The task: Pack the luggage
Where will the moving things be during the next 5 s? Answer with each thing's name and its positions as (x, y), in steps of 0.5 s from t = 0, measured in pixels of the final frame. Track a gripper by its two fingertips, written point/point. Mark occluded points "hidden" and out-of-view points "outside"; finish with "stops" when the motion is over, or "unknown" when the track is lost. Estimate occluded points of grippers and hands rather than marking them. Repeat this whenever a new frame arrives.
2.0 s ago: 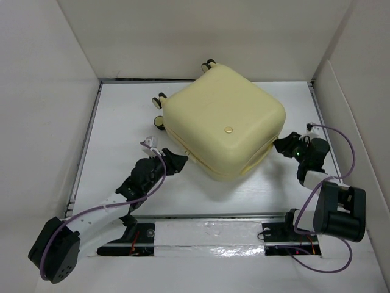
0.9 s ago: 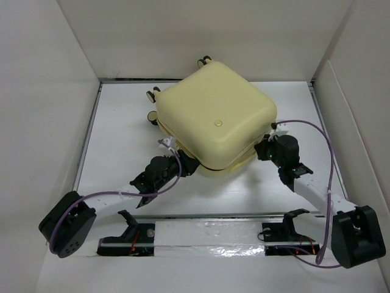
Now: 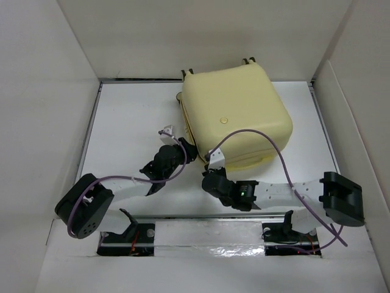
pale yellow hard-shell suitcase: (235, 116) (245, 131) (245, 136) (246, 138) (241, 138) (200, 119) (197, 119) (204, 120) (204, 120) (203, 119) (201, 117)
robot's left gripper: (193, 148)/(199, 147) (174, 131)/(187, 125) (184, 96)/(198, 87) (196, 95)/(206, 86) (193, 97)/(194, 89) (138, 121)/(138, 112) (137, 126)/(141, 118) (142, 132)/(147, 125) (142, 127)/(146, 120) (140, 127)/(143, 119) (139, 130)/(142, 121)
robot's right gripper: (205, 173)/(205, 173) (214, 188)/(214, 188) (222, 200)/(222, 200) (222, 200)/(222, 200) (227, 197)/(227, 197) (235, 162)/(235, 162) (221, 172)/(221, 172) (228, 173)/(234, 170) (245, 166)/(255, 165) (242, 162)/(250, 159) (242, 157)/(242, 157)

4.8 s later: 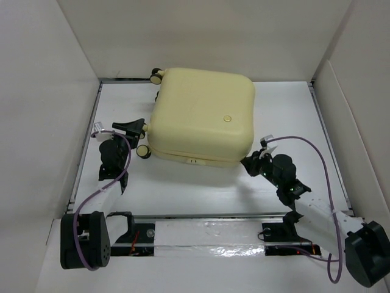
pale yellow hard-shell suitcase: (201, 117) (200, 117) (199, 117) (198, 118) (197, 117) (198, 116) (198, 115) (197, 114) stops
robot's left gripper: (139, 128)/(142, 120) (135, 130)/(139, 120) (154, 119)/(155, 119) (203, 172)/(205, 173) (218, 167)/(223, 170) (221, 158)/(226, 160) (223, 156)/(228, 158) (214, 149)/(228, 153) (123, 123)/(135, 108) (124, 126)/(134, 109) (131, 118)/(136, 108)
robot's right gripper: (241, 158)/(243, 158) (242, 158)/(242, 158) (239, 160)/(239, 160) (238, 162)/(239, 162) (235, 161)/(239, 159) (239, 160)/(239, 160) (232, 167)/(232, 167) (221, 164)/(221, 164) (217, 167)/(217, 167) stops

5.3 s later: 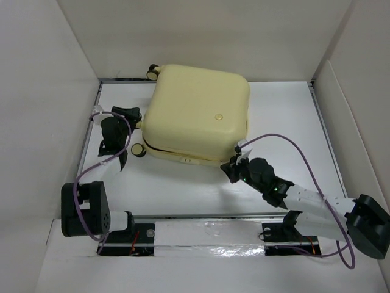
pale yellow hard-shell suitcase: (196, 115) (209, 117) (222, 118) (229, 118) (238, 118) (240, 126) (240, 129) (240, 129) (240, 129) (232, 123) (216, 111)
robot's left gripper: (134, 118)/(139, 109) (152, 123)/(158, 115) (173, 136)/(180, 131) (183, 137)/(189, 133) (193, 133)/(199, 130) (157, 119)/(168, 110) (160, 121)/(173, 116) (168, 116)/(181, 113) (173, 112)/(181, 110) (164, 121)/(172, 118) (181, 139)/(182, 139)
robot's right gripper: (220, 165)/(220, 165) (230, 157)/(230, 157) (219, 165)/(219, 165) (199, 174)/(199, 174) (200, 169)/(200, 169) (219, 182)/(219, 182) (224, 183)/(224, 183) (223, 184)/(223, 184) (222, 183)/(222, 183) (225, 180)/(225, 180) (239, 143)/(239, 143)

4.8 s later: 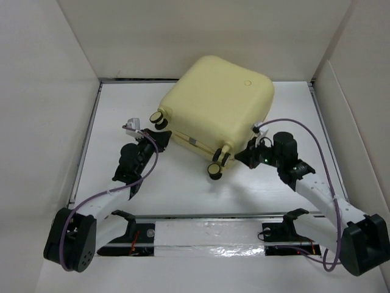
pale yellow hard-shell suitcase: (216, 112) (215, 110) (215, 109) (215, 109) (216, 109) (217, 110) (227, 101) (227, 111) stops
robot's left gripper: (169, 131)/(170, 131) (198, 148)/(200, 148) (212, 148)/(218, 150) (215, 150)/(219, 151) (216, 150)/(219, 152) (232, 152)/(236, 153) (237, 140)/(246, 144) (192, 138)/(200, 139) (155, 142)/(176, 138) (157, 125)/(178, 124) (163, 128)/(178, 127)
robot's right gripper: (235, 155)/(235, 155) (232, 158)/(232, 158) (230, 161)/(231, 160) (227, 162)/(229, 161) (231, 160)/(231, 160) (227, 161)/(227, 161) (230, 147)/(230, 147) (230, 159)/(230, 159) (229, 160)/(229, 160) stops

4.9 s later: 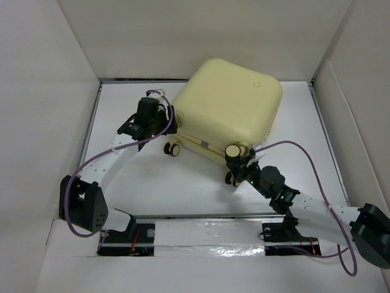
pale yellow hard-shell suitcase: (226, 113) (229, 106) (236, 106) (240, 106) (239, 106) (239, 106) (245, 110) (247, 115) (240, 119) (246, 119) (247, 119)
robot's left gripper: (161, 127)/(177, 127) (180, 135)/(194, 135) (220, 153)/(229, 156) (179, 140)/(198, 139) (190, 138)/(208, 138) (196, 134)/(209, 134) (205, 134)/(216, 135) (211, 143)/(220, 143) (200, 145)/(206, 143) (214, 149)/(219, 147) (218, 148)/(222, 146)
robot's right gripper: (226, 162)/(226, 162) (239, 154)/(239, 154) (263, 143)/(263, 143) (266, 149)/(266, 149) (263, 149)/(263, 149) (260, 149)/(260, 149) (239, 152)/(239, 152) (205, 155)/(205, 155) (190, 160)/(193, 158) (206, 166)/(219, 158) (205, 159)/(219, 149)

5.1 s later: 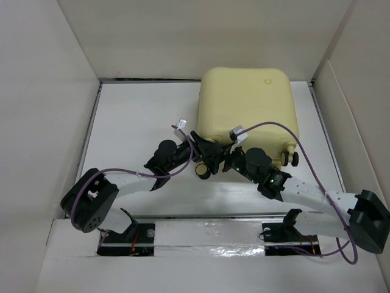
robot's left gripper: (217, 149)/(221, 146) (212, 145)/(216, 142) (187, 136)/(190, 135) (197, 162)/(205, 163) (201, 156)/(209, 156) (202, 152)/(210, 153) (205, 151)/(210, 151) (204, 149)/(210, 148) (204, 148)/(205, 149) (190, 136)/(192, 136) (203, 152)/(209, 153)
robot's right gripper: (202, 157)/(216, 148) (202, 149)/(213, 143) (202, 147)/(213, 143) (202, 148)/(212, 143) (200, 149)/(210, 144) (200, 148)/(210, 142) (199, 146)/(208, 140) (200, 144)/(210, 138) (204, 148)/(214, 143) (208, 159)/(217, 153) (204, 155)/(213, 148)

